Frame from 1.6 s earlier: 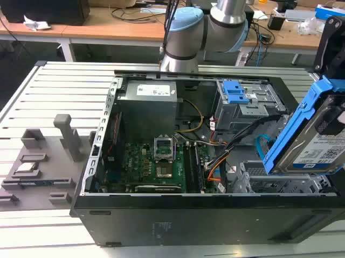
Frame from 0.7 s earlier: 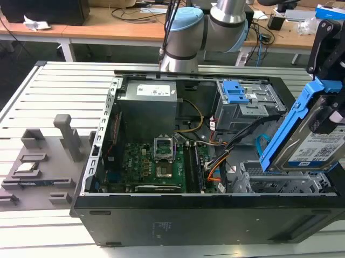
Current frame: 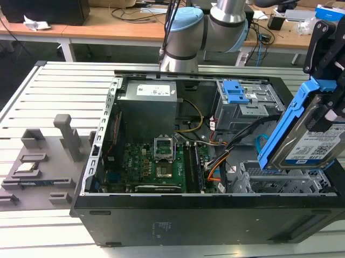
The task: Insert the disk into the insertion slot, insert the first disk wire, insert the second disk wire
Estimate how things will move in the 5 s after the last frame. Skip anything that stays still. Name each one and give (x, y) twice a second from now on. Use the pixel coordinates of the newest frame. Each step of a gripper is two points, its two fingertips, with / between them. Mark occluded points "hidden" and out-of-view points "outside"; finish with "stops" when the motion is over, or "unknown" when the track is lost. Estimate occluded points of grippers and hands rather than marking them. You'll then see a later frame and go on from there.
hard disk in blue caddy: (317, 128) (312, 131) (307, 133) (302, 133) (299, 135) (296, 139) (293, 142) (290, 146) (287, 150) (285, 153) (282, 157)
black Robotiq gripper: (315, 129)/(311, 119) (310, 133)/(306, 123) (305, 135)/(301, 125) (300, 135)/(296, 125) (296, 137)/(293, 128) (293, 141)/(290, 131) (291, 144)/(287, 134) (288, 148)/(285, 139) (285, 153)/(281, 143) (282, 156)/(279, 147) (280, 159)/(276, 149)

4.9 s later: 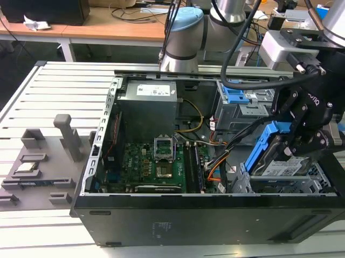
hard disk in blue caddy: (283, 156) (279, 164) (274, 172) (270, 180) (267, 185) stops
black Robotiq gripper: (280, 159)/(277, 149) (279, 157)/(276, 149) (278, 156)/(276, 148) (277, 154)/(276, 148) (279, 152)/(278, 146) (286, 149)/(284, 143) (292, 146)/(290, 140) (290, 144)/(288, 138) (288, 142)/(286, 136) (287, 141)/(286, 135) (289, 145)/(284, 134)

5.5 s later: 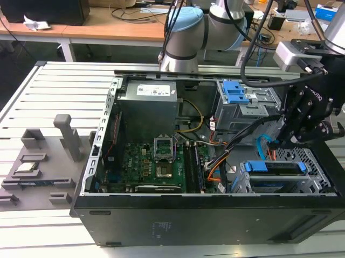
red and orange power wire with black plug: (275, 149) (275, 149) (275, 150) (275, 150) (276, 151) (276, 152) (278, 154) (280, 155) stops
black Robotiq gripper: (286, 147)/(281, 138) (285, 148)/(280, 139) (285, 149)/(280, 141) (285, 150)/(281, 143) (285, 152)/(282, 146) (285, 153)/(283, 148) (287, 157)/(286, 153) (289, 161)/(288, 156) (291, 163)/(289, 159) stops

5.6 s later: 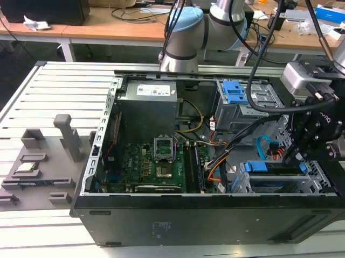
black Robotiq gripper: (290, 164)/(288, 160) (290, 165)/(288, 161) (289, 165)/(288, 161) (289, 166)/(287, 161) (289, 167)/(288, 162) (294, 163)/(291, 155) (298, 155)/(295, 148) (302, 146)/(299, 139) stops

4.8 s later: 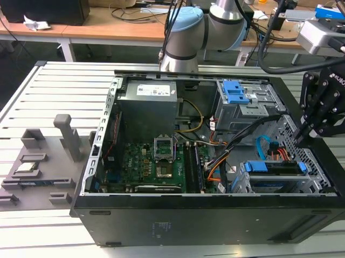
black Robotiq gripper: (303, 145)/(301, 138) (303, 146)/(299, 136) (300, 146)/(295, 135) (288, 147)/(282, 136) (281, 149)/(277, 139) (279, 151)/(276, 142) (277, 152)/(274, 145) (275, 154)/(273, 148) (274, 156)/(273, 152) (276, 159)/(275, 154) (278, 162)/(277, 157)

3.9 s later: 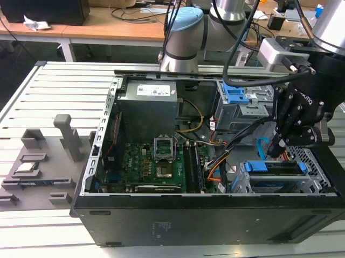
black Robotiq gripper: (274, 155)/(272, 151) (276, 158)/(274, 154) (278, 161)/(276, 157) (280, 164)/(278, 160) (280, 164)/(278, 160) (280, 165)/(278, 160) (280, 165)/(278, 161) (280, 165)/(278, 161) (283, 162)/(280, 157) (286, 156)/(283, 150) (290, 148)/(287, 141)

